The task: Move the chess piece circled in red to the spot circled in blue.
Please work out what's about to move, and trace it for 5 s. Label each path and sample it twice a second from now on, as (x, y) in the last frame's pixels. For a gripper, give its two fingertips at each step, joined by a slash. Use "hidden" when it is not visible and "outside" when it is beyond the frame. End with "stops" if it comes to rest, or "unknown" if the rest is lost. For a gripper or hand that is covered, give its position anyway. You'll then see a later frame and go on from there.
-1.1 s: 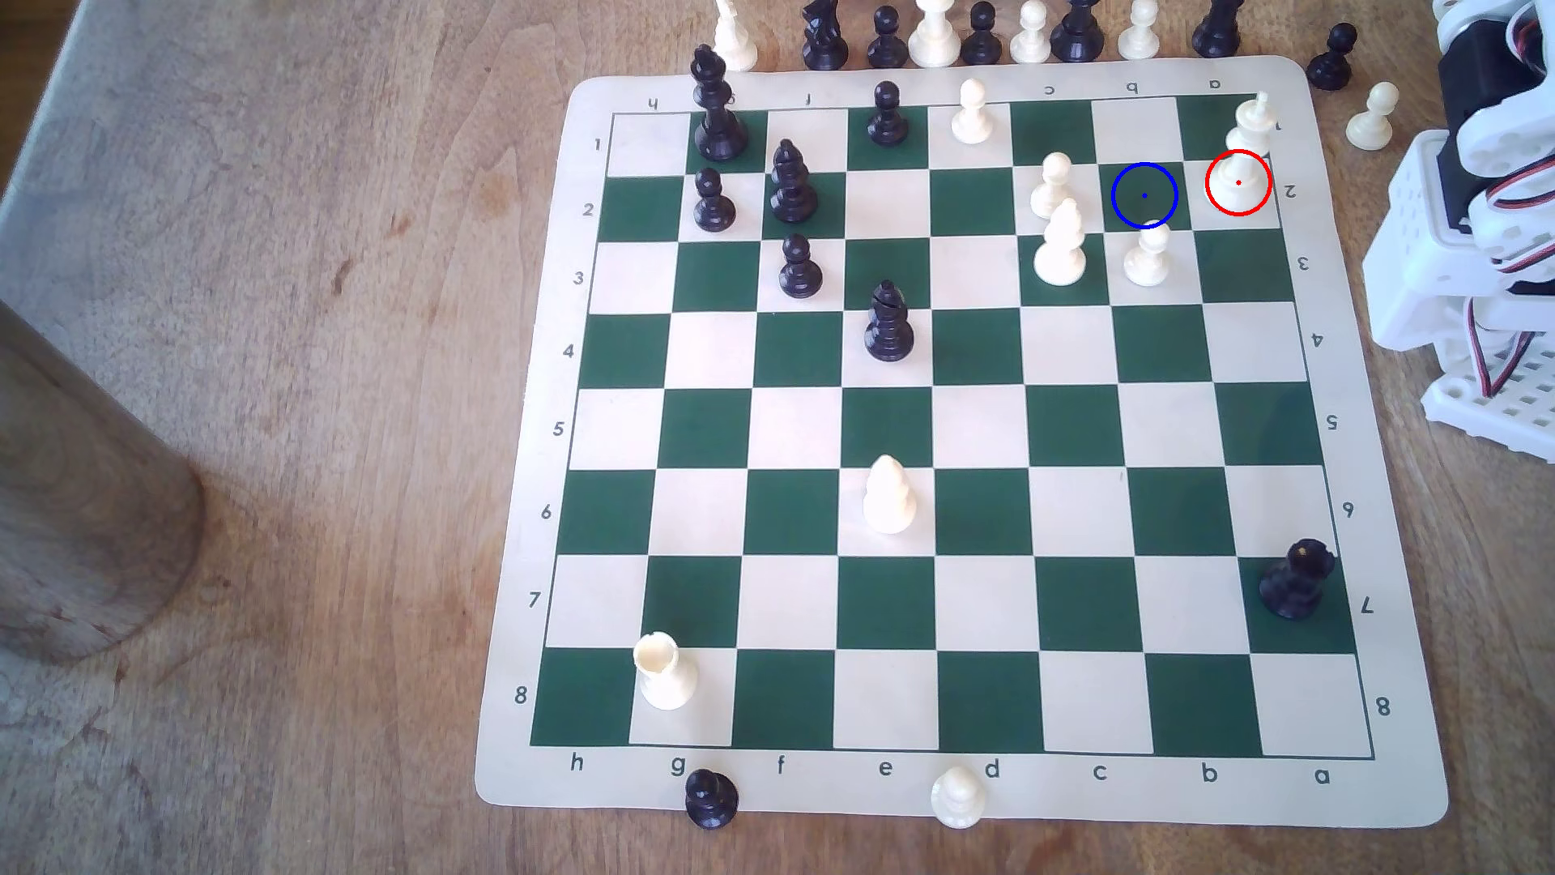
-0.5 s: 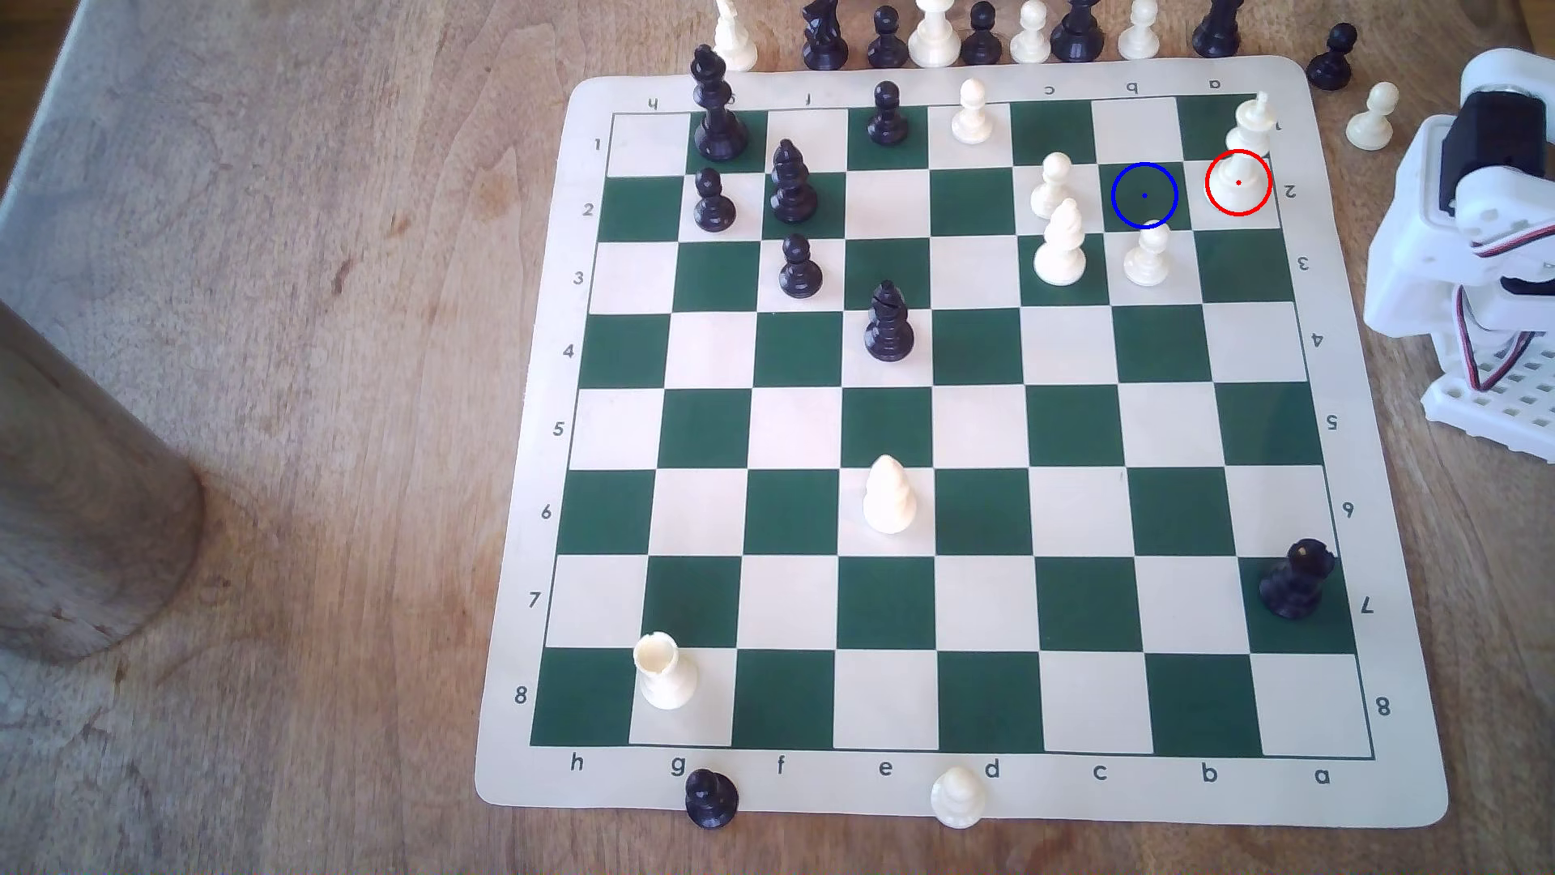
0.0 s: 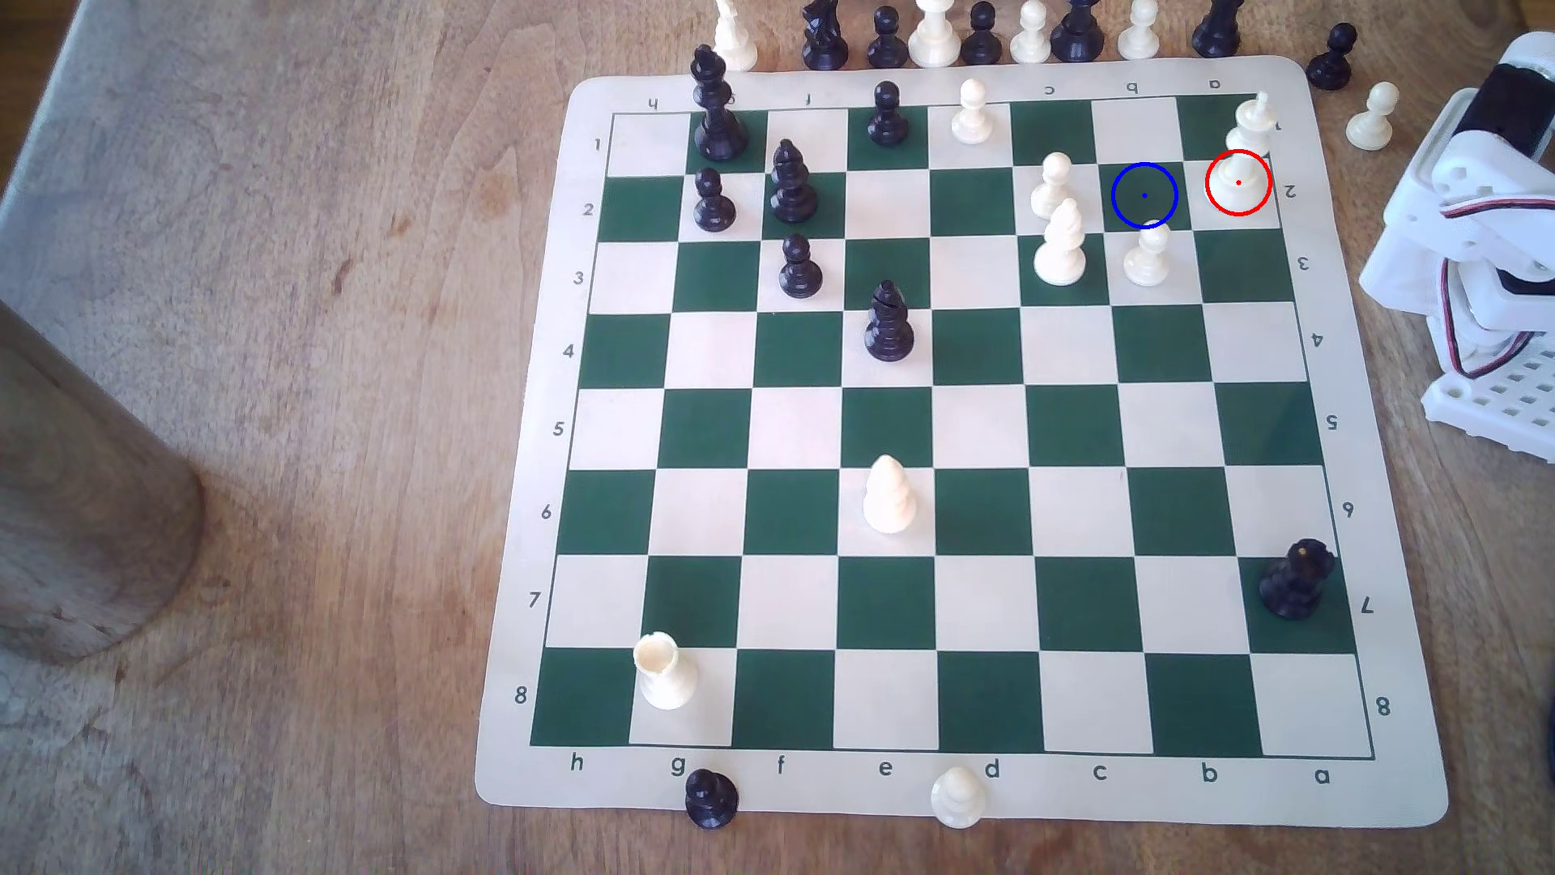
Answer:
white chess king: (1244, 156) (1244, 156) (1244, 156) (1244, 156) (1247, 153) (1246, 145) (1234, 118) (1157, 112) (1142, 134) (1147, 148) (1154, 160)
gripper: outside outside (1284, 128)/(1318, 103) (1282, 166)/(1319, 140) (1240, 142)/(1275, 121) (1235, 135)/(1247, 128) (1242, 104)/(1254, 97) (1146, 99)/(1157, 91) (1123, 117)/(1134, 109) (1122, 142)/(1132, 134) (1142, 154)/(1153, 146)

